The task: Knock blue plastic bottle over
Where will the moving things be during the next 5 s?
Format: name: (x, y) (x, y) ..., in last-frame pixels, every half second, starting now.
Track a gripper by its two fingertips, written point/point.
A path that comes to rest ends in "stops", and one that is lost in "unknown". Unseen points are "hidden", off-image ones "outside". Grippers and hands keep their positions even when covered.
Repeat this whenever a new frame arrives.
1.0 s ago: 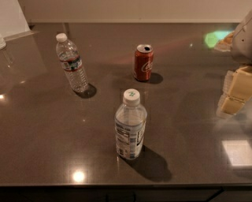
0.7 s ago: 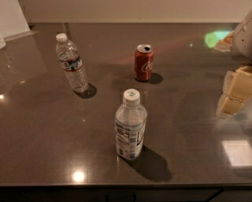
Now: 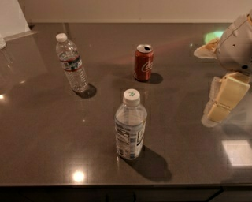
plastic bottle with blue and white label: (130, 127) (130, 127) (130, 127) (130, 127) (130, 127) (130, 127) (129, 124) (139, 111) (157, 88) (174, 81) (187, 88)
robot gripper: (195, 54)/(206, 124) (161, 66)/(176, 140) (144, 72)/(158, 150) (135, 77)/(147, 155) (125, 82)/(136, 161) (121, 88)/(128, 157) (117, 103)/(119, 140) (127, 90)/(127, 124) (142, 68)/(142, 99) (158, 63)/(161, 94) (172, 71)/(179, 102)

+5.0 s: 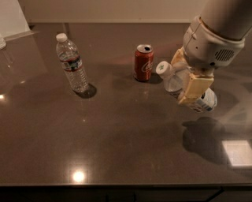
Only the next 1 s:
plastic bottle with blue and white label: (187, 88) (191, 98) (188, 108)
robot gripper: (172, 71)/(179, 102) (173, 83)/(183, 112) (168, 97)/(180, 123)

